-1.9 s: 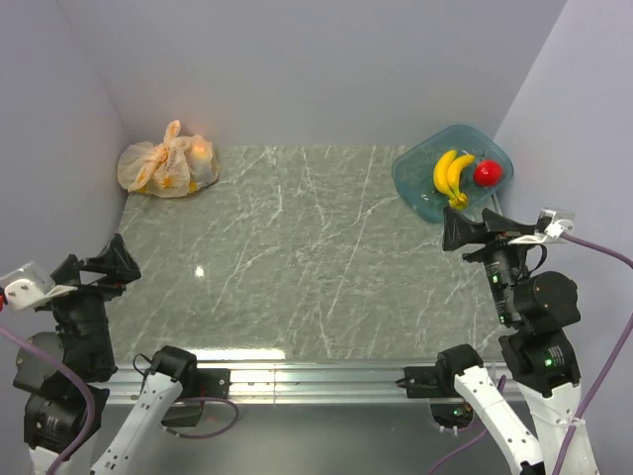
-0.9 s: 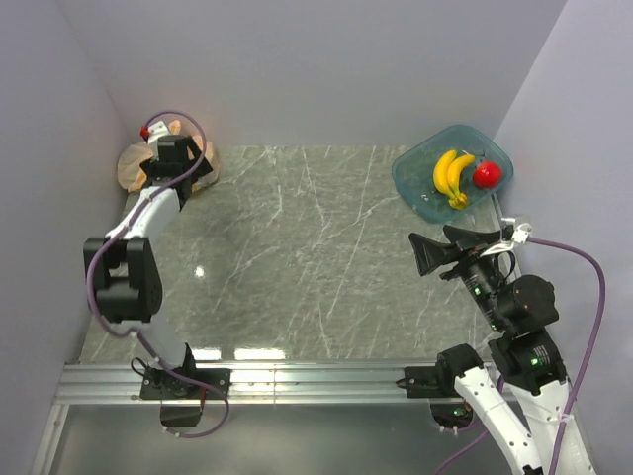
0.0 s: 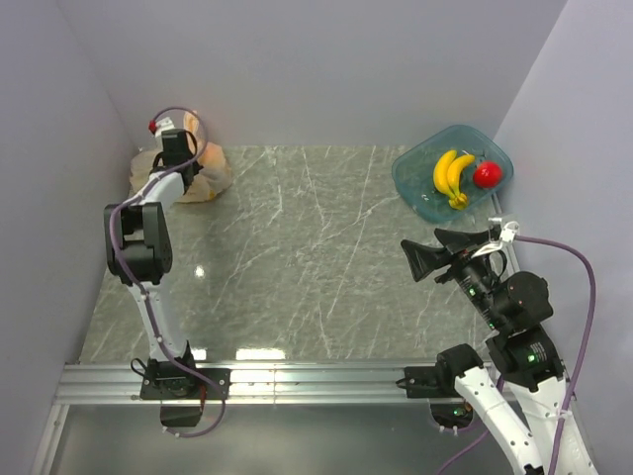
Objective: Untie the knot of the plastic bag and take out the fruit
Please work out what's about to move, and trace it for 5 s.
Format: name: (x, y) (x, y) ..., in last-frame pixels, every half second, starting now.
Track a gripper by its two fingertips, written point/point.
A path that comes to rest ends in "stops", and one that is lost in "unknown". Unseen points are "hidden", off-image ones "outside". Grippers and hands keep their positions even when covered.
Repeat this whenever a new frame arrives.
translucent orange plastic bag: (182, 170) (302, 218) (325, 278) (317, 273) (316, 274) (311, 271) stops
yellow lemon: hidden hidden hidden hidden hidden hidden (306, 283) hidden hidden hidden (299, 295)
robot's left gripper: (191, 167)/(191, 167) (281, 206)/(281, 206) (314, 252)/(343, 256) (291, 218)/(315, 218) (305, 246)/(313, 246) (297, 251)/(297, 251) (236, 249)/(236, 249) (224, 243)/(251, 233) (271, 279)/(297, 272) (275, 266)/(300, 257) (264, 254)/(291, 243)
robot's right gripper: (402, 238)/(431, 228) (388, 244)/(417, 235) (377, 252)/(404, 245) (340, 273)/(367, 269) (309, 272)/(334, 273) (324, 274)/(324, 274) (371, 264)/(371, 264) (339, 253)/(367, 242) (315, 258)/(340, 245) (324, 246)/(324, 246) (335, 229)/(335, 229)

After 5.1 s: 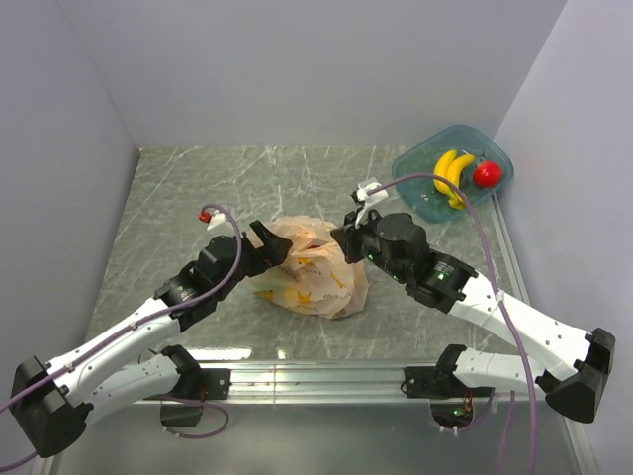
translucent orange plastic bag: (311, 269) (311, 268) (315, 263) (316, 258) (314, 259) (312, 259) (309, 260) (307, 262) (305, 266) stops
yellow lemon: (299, 295) (299, 295) (308, 291) (312, 289) (314, 290) (314, 290) (314, 291) (314, 292) hidden hidden hidden
robot's left gripper: (263, 252)/(290, 241) (273, 246)/(274, 245) (274, 249)/(274, 249) (269, 247)/(270, 247) (270, 256)/(270, 256) (270, 256)/(271, 256) (268, 257)/(269, 257) (257, 261)/(260, 260) (248, 261)/(257, 257) (247, 242)/(271, 233) (275, 266)/(305, 252)
robot's right gripper: (332, 231)/(332, 231) (343, 228)/(343, 228) (356, 214)/(356, 214) (352, 170)/(375, 169) (305, 231)/(321, 218) (294, 246)/(310, 237) (288, 246)/(305, 238) (324, 285)/(327, 283) (336, 307)/(339, 305) (320, 265)/(328, 259) (321, 269)/(328, 265)

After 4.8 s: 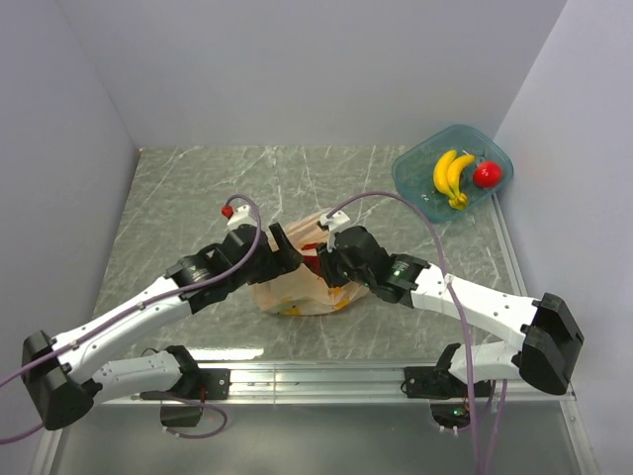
translucent orange plastic bag: (308, 270) (308, 270) (309, 270) (311, 271) (308, 277) (307, 279) (309, 276) (311, 275) (316, 280) stops
robot's left gripper: (273, 266)/(302, 256) (280, 269)/(309, 254) (288, 275)/(298, 270) (279, 283)/(279, 283) (273, 299)/(273, 299) (274, 295)/(274, 295) (271, 296)/(271, 296) (274, 297)/(274, 297) (275, 294)/(275, 294) (276, 303)/(276, 303) (275, 304)/(276, 304)
robot's right gripper: (318, 271)/(325, 266) (310, 283)/(317, 279) (298, 288)/(304, 285) (338, 258)/(349, 256) (361, 261)/(382, 260) (299, 261)/(315, 250) (362, 237)/(389, 237) (323, 260)/(349, 249) (339, 323)/(363, 311) (308, 280)/(328, 269) (299, 305)/(324, 287)

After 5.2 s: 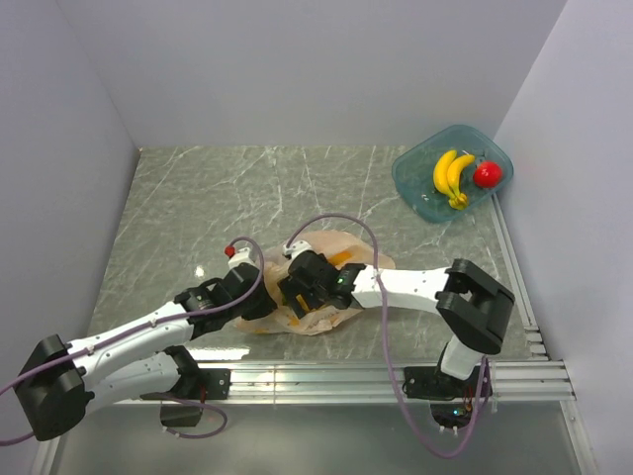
yellow lemon: (305, 296) (304, 295) (347, 240) (417, 188) (435, 190) (434, 200) (430, 202) stops
red apple: hidden hidden hidden (319, 270) (319, 270) (319, 270) hidden hidden hidden (304, 263) (340, 202)
robot's left gripper: (275, 305)/(275, 305) (272, 301)/(272, 301) (272, 289)/(272, 289) (279, 280)/(280, 280) (282, 288)/(282, 288) (278, 293)/(278, 293) stops
robot's right gripper: (296, 307)/(320, 289) (294, 301)/(315, 285) (302, 257)/(324, 240) (418, 176)/(443, 185) (422, 172)/(449, 184) (348, 187)/(375, 182) (306, 291)/(321, 277) (312, 284)/(331, 264) (309, 282)/(324, 263) (304, 278)/(317, 261) (327, 212)/(346, 199)

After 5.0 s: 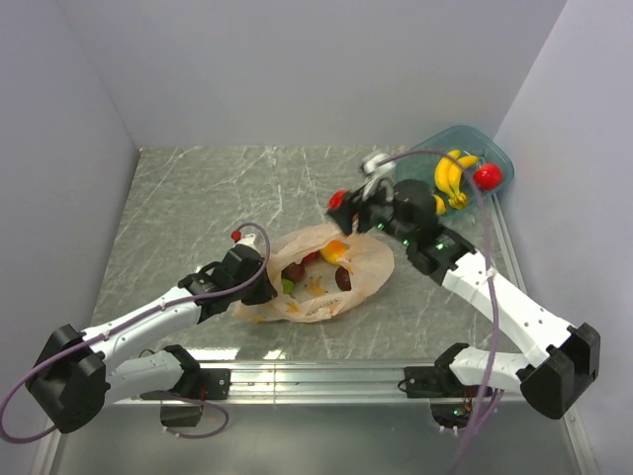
translucent orange plastic bag: (318, 274) (318, 274) (318, 274) (318, 274) (312, 276) (303, 279) (298, 283) (296, 280) (294, 280) (299, 279) (304, 278)
red apple: (340, 202) hidden (413, 182) hidden (424, 191) (424, 191) (424, 191) (424, 191) (424, 191) (424, 191) hidden
small green fruit: (287, 286) (286, 286) (286, 286) (286, 286) (284, 286) (279, 288) stops
robot's left gripper: (276, 293)/(276, 293) (275, 290)/(276, 290) (275, 292)/(275, 292) (274, 292)/(275, 292) (268, 294)/(268, 294) (262, 300)/(262, 299) (256, 305)/(256, 305) (254, 302)/(254, 302) (254, 303)/(255, 303) (256, 298)/(256, 298) (259, 297)/(259, 297)
robot's right gripper: (328, 211)/(347, 199) (418, 165)/(438, 173) (421, 151)/(448, 166) (362, 174)/(389, 176) (288, 276)/(307, 260) (283, 296)/(299, 281) (270, 286)/(287, 270) (270, 272)/(288, 258) (277, 281)/(292, 270) (282, 274)/(297, 261) (353, 190)/(374, 186)

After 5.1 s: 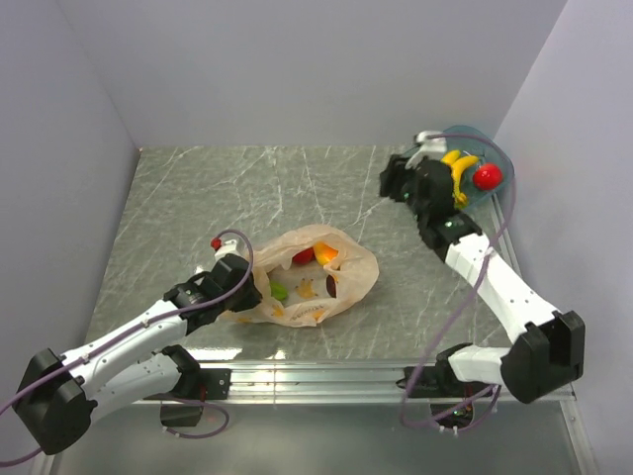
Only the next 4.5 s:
translucent orange plastic bag: (306, 277) (305, 278) (305, 278) (305, 279) (301, 281) (294, 283) (293, 285) (294, 284) (292, 282) (288, 280)
small green fruit: (278, 291) (278, 291) (278, 291) (278, 291) (273, 292) (267, 296) hidden hidden (260, 290) hidden
robot's left gripper: (260, 296)/(260, 296) (265, 295)/(265, 295) (267, 293)/(267, 293) (262, 296)/(263, 296) (251, 305)/(251, 305) (249, 308)/(249, 308) (252, 309)/(252, 309) (246, 306)/(246, 306) (240, 300)/(240, 300) (240, 294)/(240, 294)
robot's right gripper: (381, 175)/(402, 175) (431, 153)/(447, 163) (423, 146)/(446, 161) (337, 179)/(360, 172) (274, 292)/(283, 275) (271, 304)/(283, 284) (260, 304)/(269, 286) (278, 293)/(278, 293) (271, 296)/(282, 279) (244, 293)/(257, 273)

